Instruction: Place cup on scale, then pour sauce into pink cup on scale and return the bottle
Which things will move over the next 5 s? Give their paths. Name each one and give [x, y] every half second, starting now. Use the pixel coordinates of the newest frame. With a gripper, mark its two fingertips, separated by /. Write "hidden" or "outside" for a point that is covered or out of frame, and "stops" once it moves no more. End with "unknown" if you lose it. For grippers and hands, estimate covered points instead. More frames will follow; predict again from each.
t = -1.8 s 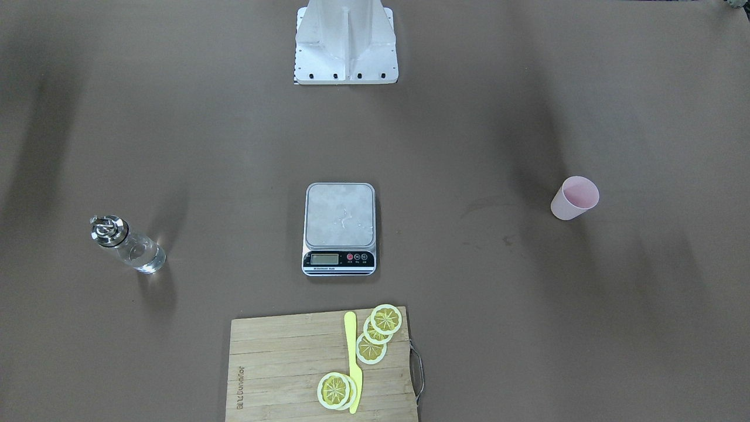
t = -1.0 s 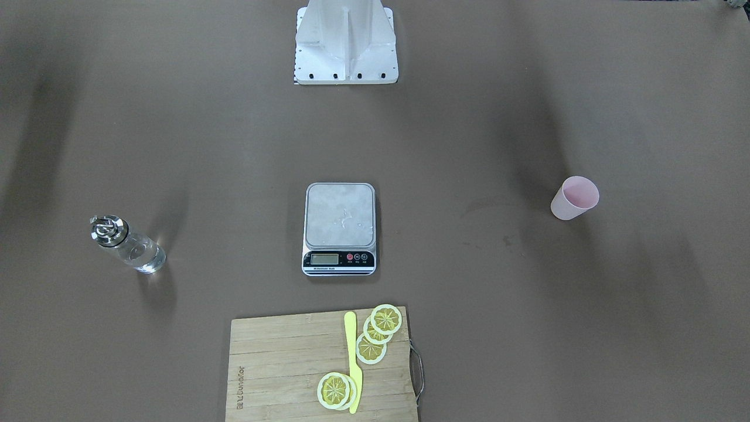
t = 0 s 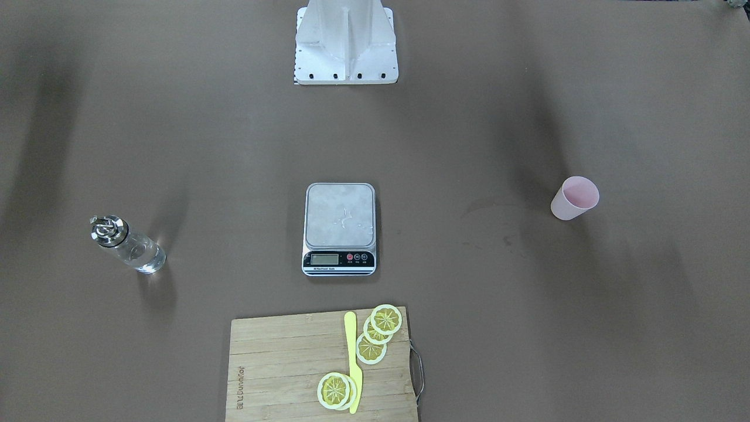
pink cup: [574, 198] [574, 198] [574, 198] [574, 198] [574, 198] [562, 201] [493, 204] [429, 204] [385, 204] [340, 204] [332, 204]
robot's left gripper: outside [716, 163]/[681, 160] [653, 176]/[617, 180] [623, 182]/[588, 186] [611, 188]/[579, 191] [586, 195]/[582, 195] [519, 204]/[518, 204] [417, 189]/[416, 189] [359, 193]/[358, 193] stops
robot's right gripper: outside outside outside outside outside outside outside outside [10, 116]/outside stops

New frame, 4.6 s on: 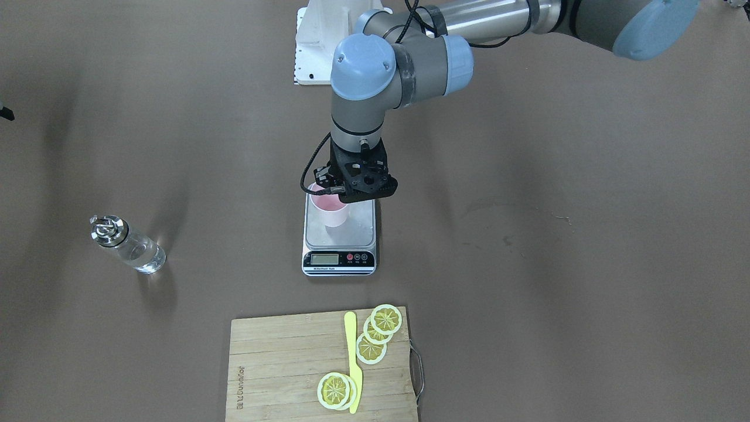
robot's left gripper: [353, 195]/[351, 195] [355, 195]/[354, 196] [360, 195]/[353, 196] [408, 182]/[369, 185] [461, 172]/[422, 174] [507, 169]/[468, 173] [526, 172]/[487, 177] [547, 176]/[503, 180] [567, 181]/[522, 185] stops
robot's right gripper: [11, 116]/outside [12, 116]/outside [13, 116]/outside [13, 123]/outside [15, 156]/outside [41, 165]/outside [86, 187]/[47, 224] [88, 196]/[49, 233] [108, 196]/[74, 233] [126, 203]/[92, 241] [131, 213]/[96, 251]

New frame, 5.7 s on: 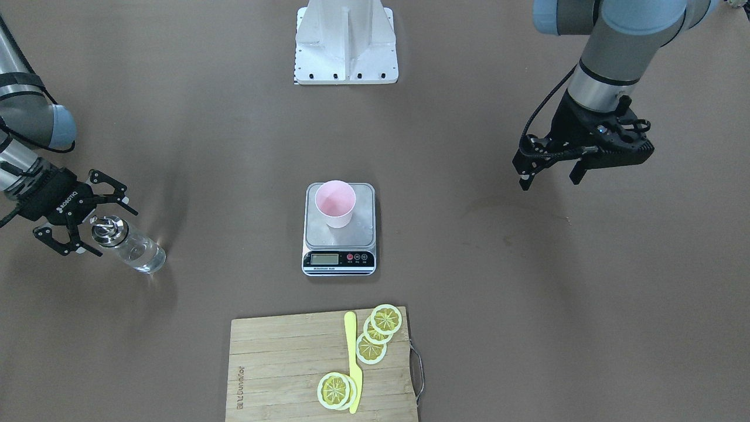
clear glass bottle with metal spout: [129, 245] [129, 245] [129, 245] [129, 245] [129, 245] [129, 245] [130, 244] [137, 242] [155, 238] [174, 235] [211, 205]
robot's left gripper: [572, 181]/[526, 185] [575, 181]/[529, 186] [576, 181]/[530, 187] [576, 182]/[530, 187] [576, 182]/[530, 188] [576, 182]/[530, 187] [577, 182]/[530, 187] [577, 182]/[530, 188] [579, 181]/[532, 186] [591, 180]/[542, 183] [594, 182]/[546, 185]
robot's right gripper: [134, 216]/[101, 252] [132, 220]/[97, 256] [138, 221]/[103, 256] [147, 222]/[112, 257] [150, 225]/[116, 259] [151, 232]/[114, 264] [155, 235]/[120, 266] [154, 240]/[127, 263] [155, 239]/[129, 262] [185, 237]/[160, 259] [231, 213]/[203, 231]

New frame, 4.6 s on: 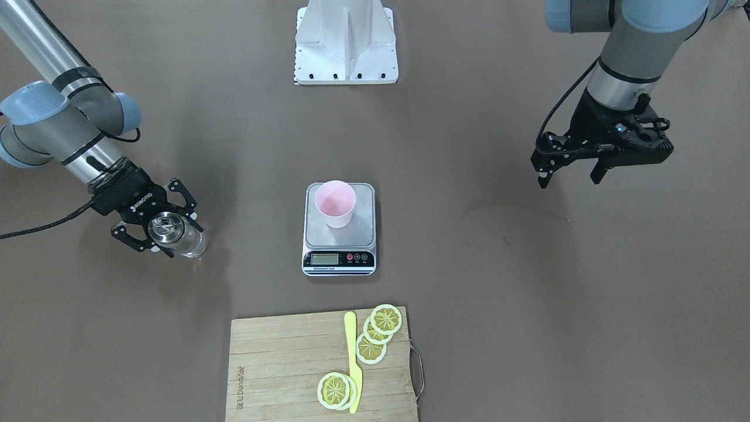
clear glass bottle with metal spout: [178, 234] [221, 196] [242, 176] [248, 174] [253, 179] [256, 183] [257, 188] [259, 192] [257, 194] stops
robot's right gripper: [198, 233]/[172, 255] [241, 202]/[211, 218] [259, 182]/[230, 192] [259, 178]/[231, 187] [265, 182]/[238, 190] [258, 190]/[235, 197] [257, 195]/[239, 203] [260, 198]/[247, 207] [260, 197]/[251, 209] [255, 199]/[250, 211] [246, 200]/[243, 213]

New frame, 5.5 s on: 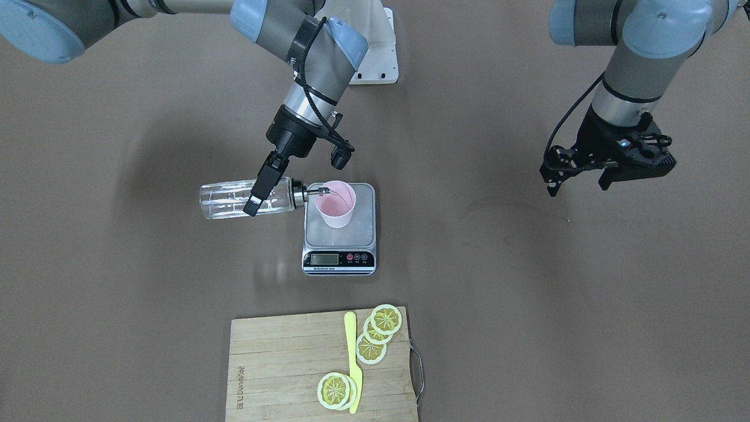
clear glass bottle with metal spout: [254, 198] [233, 196] [212, 194] [179, 198] [132, 206] [84, 215] [53, 220] [45, 219] stops
robot's right gripper: [253, 202]/[247, 214] [253, 197]/[237, 208] [236, 197]/[211, 211] [202, 202]/[170, 218] [151, 215]/[116, 233] [102, 220]/[67, 239] [78, 219]/[47, 239] [68, 218]/[37, 239] [64, 217]/[33, 237] stops

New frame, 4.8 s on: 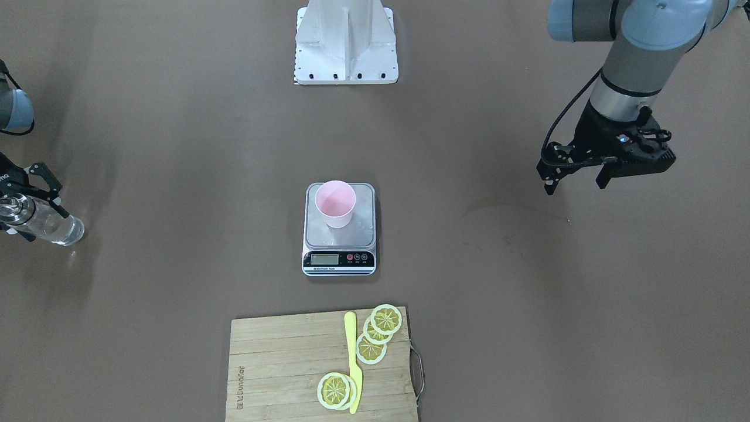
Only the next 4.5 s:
robot's left gripper: [598, 185]/[550, 190] [597, 185]/[550, 190] [597, 185]/[550, 190] [597, 185]/[550, 190] [598, 184]/[551, 189] [600, 183]/[552, 189] [600, 184]/[553, 190] [599, 184]/[552, 190] [601, 186]/[553, 191] [654, 202]/[603, 199]
robot's right gripper: [64, 218]/[34, 239] [61, 215]/[22, 240] [57, 206]/[13, 235] [42, 178]/[0, 206] [27, 162]/outside outside outside outside outside outside

